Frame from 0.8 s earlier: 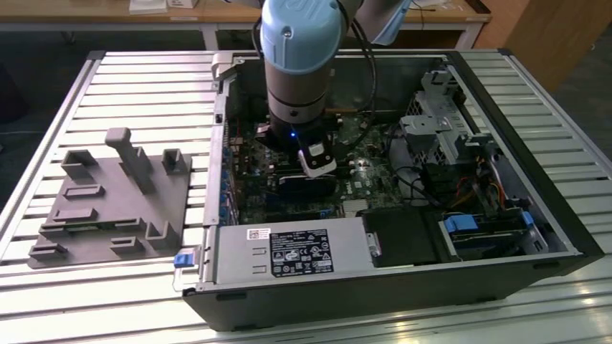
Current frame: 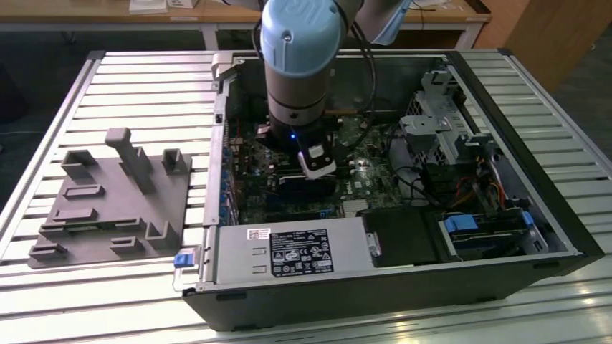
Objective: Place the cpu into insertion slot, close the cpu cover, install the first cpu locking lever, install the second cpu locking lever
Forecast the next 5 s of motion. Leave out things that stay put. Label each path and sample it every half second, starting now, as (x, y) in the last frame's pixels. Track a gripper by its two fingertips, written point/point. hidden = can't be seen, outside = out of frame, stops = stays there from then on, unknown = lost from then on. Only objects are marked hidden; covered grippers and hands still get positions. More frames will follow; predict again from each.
gripper: (295, 164)/(295, 164) (295, 164)/(295, 164) (295, 164)/(295, 164) (295, 162)/(295, 162) (296, 161)/(295, 161) (296, 161)/(296, 161) (297, 159)/(296, 159) (297, 156)/(297, 156) (297, 155)/(297, 155) (297, 155)/(297, 155) (308, 153)/(308, 153)

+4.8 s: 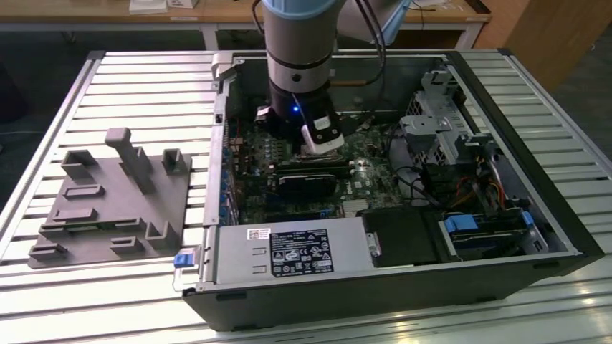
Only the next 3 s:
gripper: (300, 155)/(299, 155) (314, 152)/(313, 152) (318, 149)/(318, 149) (320, 148)/(320, 148) (320, 146)/(320, 146) (320, 143)/(320, 143) (320, 141)/(320, 141)

